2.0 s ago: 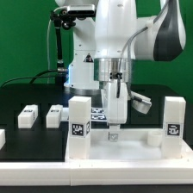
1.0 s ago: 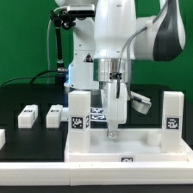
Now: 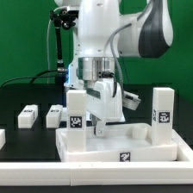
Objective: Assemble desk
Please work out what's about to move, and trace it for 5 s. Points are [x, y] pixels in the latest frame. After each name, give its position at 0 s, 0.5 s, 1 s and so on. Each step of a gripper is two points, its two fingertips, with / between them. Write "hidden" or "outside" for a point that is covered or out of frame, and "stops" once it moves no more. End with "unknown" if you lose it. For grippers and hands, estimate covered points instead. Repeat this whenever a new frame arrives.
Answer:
white desk top with two attached legs: [116, 138] [111, 137] [119, 137] [125, 136] [120, 133] [108, 130] [97, 127] [101, 129] [112, 135] [117, 139] [122, 139]
gripper: [99, 134]/[100, 135] [86, 133]/[87, 134] [84, 137]/[87, 137] [86, 140]/[89, 140] [85, 139]/[88, 139] [87, 139]/[89, 139] [99, 137]/[100, 137] [103, 138]/[103, 137] [117, 150]/[117, 150] [132, 160]/[131, 159] [128, 160]/[127, 159]

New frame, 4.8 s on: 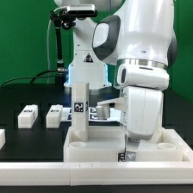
gripper: [130, 160]/[130, 159] [131, 159]/[131, 158] [131, 156]/[130, 155] [129, 158]/[129, 157] [130, 161]/[127, 155] [129, 162]/[127, 154] [119, 137]/[120, 131] [98, 118]/[111, 116] [72, 99]/[99, 101] [28, 84]/[66, 89] [18, 80]/[59, 84]

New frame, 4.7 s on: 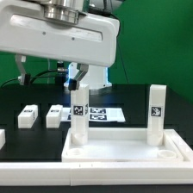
gripper: [29, 84]/[68, 89] [6, 80]/[44, 81] [5, 100]/[36, 100] [4, 105]/[33, 104] [12, 100]/[39, 98] [20, 107]/[43, 106] [22, 109]/[45, 108] [31, 109]/[54, 108] [32, 111]/[54, 110] [38, 111]/[60, 110] [40, 115]/[63, 114]

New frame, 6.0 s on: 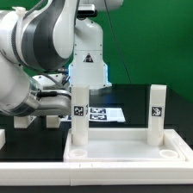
white desk leg: [55, 116] [58, 116] [58, 111] [57, 105] [59, 82] [97, 68] [100, 72] [103, 68] [122, 73] [147, 77] [165, 84]
gripper: [44, 116]/[61, 116] [48, 116]/[58, 116] [48, 116]/[58, 116] [44, 107]/[54, 106] [45, 78]/[56, 76] [87, 57]/[99, 55] [93, 61]/[106, 59] [97, 42]/[112, 42] [122, 49]/[139, 47] [153, 50]/[170, 50] [169, 60]/[186, 59]

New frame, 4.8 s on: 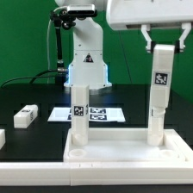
white desk leg: [162, 80] [169, 90] [176, 100] [174, 109] [172, 117] [174, 121] [174, 123] [173, 123] [173, 123] [173, 123] [171, 123]
gripper: [159, 53]/[177, 53] [172, 65]/[189, 64] [170, 71]/[187, 70] [165, 84]/[182, 83] [163, 88]/[180, 88] [167, 93]/[184, 92] [168, 95]/[185, 94] [166, 95]/[183, 94] [157, 96]/[191, 94] [155, 96]/outside [146, 85]/[185, 84]

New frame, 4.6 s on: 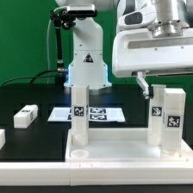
white desk leg: [173, 123] [171, 123] [167, 124] [166, 124] [166, 124] [167, 124] [170, 123] stops
gripper: [155, 96]/outside [144, 89]/[184, 88] [155, 69]/outside [148, 83]/[190, 82] [148, 100]/[190, 101] [156, 106]/[189, 107] [163, 106]/[181, 107] [166, 105]/[180, 108] [166, 105]/[179, 108] [164, 104]/[181, 108] [160, 105]/[189, 110]

